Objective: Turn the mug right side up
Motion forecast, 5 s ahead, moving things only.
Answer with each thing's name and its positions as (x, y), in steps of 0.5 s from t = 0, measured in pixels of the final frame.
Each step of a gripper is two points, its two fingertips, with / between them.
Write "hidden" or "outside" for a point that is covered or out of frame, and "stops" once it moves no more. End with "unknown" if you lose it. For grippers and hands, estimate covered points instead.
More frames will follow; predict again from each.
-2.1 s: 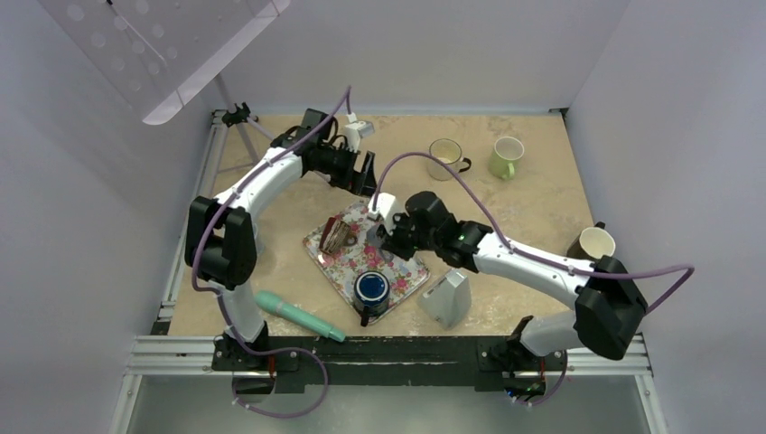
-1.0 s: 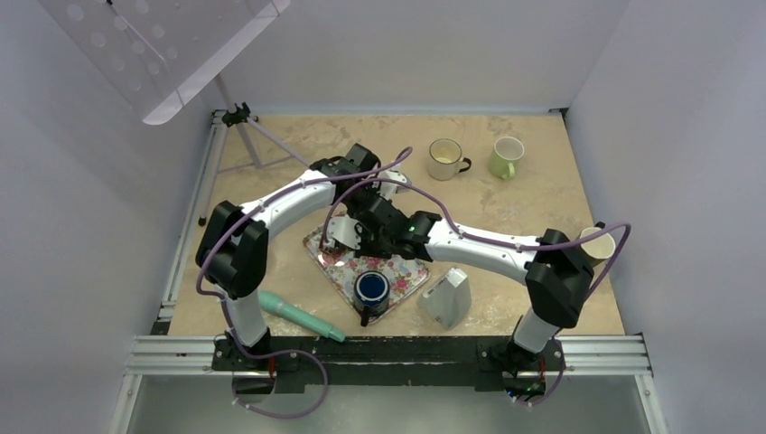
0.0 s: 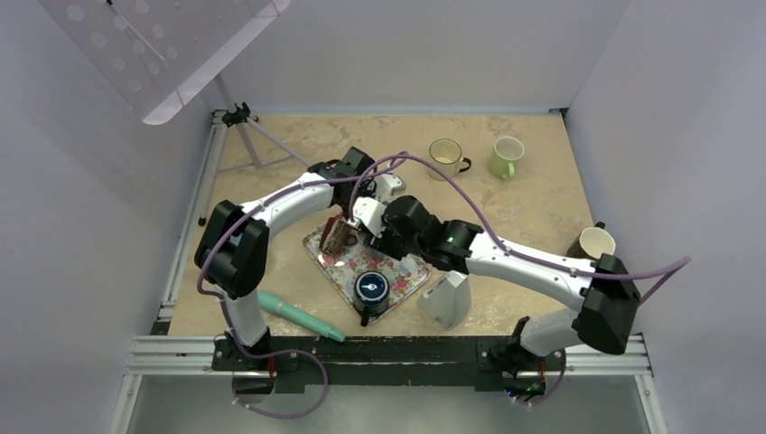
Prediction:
grey mug: hidden (354, 206) (276, 222) (198, 245) (185, 266) (184, 274) hidden hidden hidden hidden (183, 277)
small brown mug: (336, 235) (336, 235) (336, 235) (336, 235) (336, 235) (336, 235) (335, 234) (351, 181) (380, 163) stops
robot's left gripper: (368, 230)/(369, 231) (357, 204)/(358, 205) (256, 200)/(257, 200) (179, 247)/(181, 247) (172, 275)/(173, 275) (172, 278)/(178, 277) (162, 267)/(180, 265) (172, 255)/(190, 254) (191, 252)/(207, 253) (205, 253)/(221, 255) (240, 254)/(253, 261)
robot's right gripper: (384, 240)/(392, 223) (401, 211)/(415, 196) (397, 206)/(410, 192) (365, 204)/(378, 186) (338, 211)/(354, 189) (337, 231)/(348, 217) (337, 237)/(338, 235) (352, 199)/(353, 198) (377, 167)/(378, 166) (374, 183)/(385, 172) (370, 157)/(389, 140)

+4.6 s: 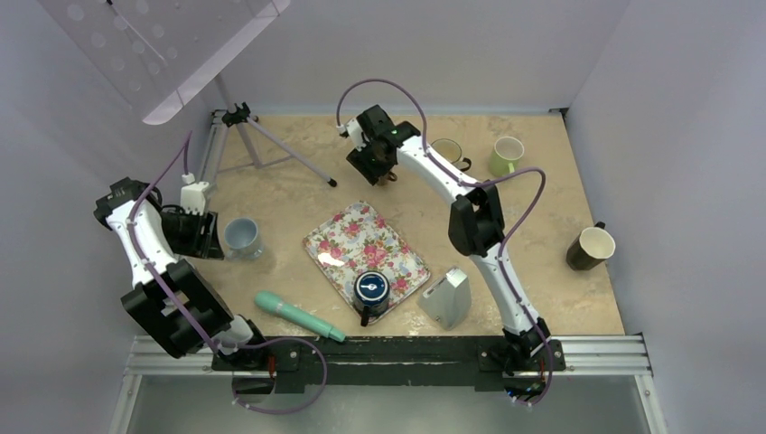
dark blue mug: (371, 291) (371, 291) (371, 291) (371, 291) (371, 291) hidden (360, 248) (362, 233) (348, 215) (356, 208) (363, 204)
robot's left gripper: (209, 252)/(224, 255) (251, 254)/(263, 264) (263, 241)/(275, 249) (262, 234)/(275, 241) (263, 233)/(276, 240) (263, 233)/(276, 239) (266, 220)/(280, 225) (301, 212)/(311, 210) (331, 214)/(336, 218) (325, 197)/(332, 203) (343, 202)/(346, 212)
robot's right gripper: (371, 181)/(384, 167) (376, 155)/(398, 137) (365, 283)/(353, 248) (361, 335)/(335, 321) (372, 328)/(346, 314) (366, 307)/(363, 306) (347, 280)/(345, 276) (357, 218)/(359, 215) (352, 191)/(354, 188) (368, 185)/(370, 182) (367, 181)/(368, 179)

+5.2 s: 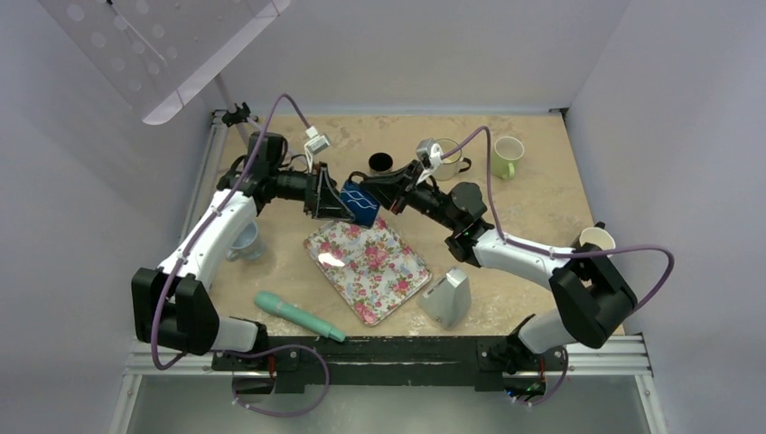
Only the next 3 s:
dark blue mug: (359, 204) (322, 202) (291, 201) stops
robot's left gripper: (354, 211)/(355, 215) (326, 197)/(327, 198) (299, 209)/(300, 211) (289, 195)/(310, 214) (247, 169)/(285, 192) (252, 219)/(289, 226) (263, 220)/(295, 225)
robot's right gripper: (361, 181)/(363, 179) (369, 183)/(394, 162) (395, 179)/(428, 161) (432, 170)/(468, 159) (505, 170)/(544, 174) (515, 201)/(553, 209) (520, 205)/(557, 216)

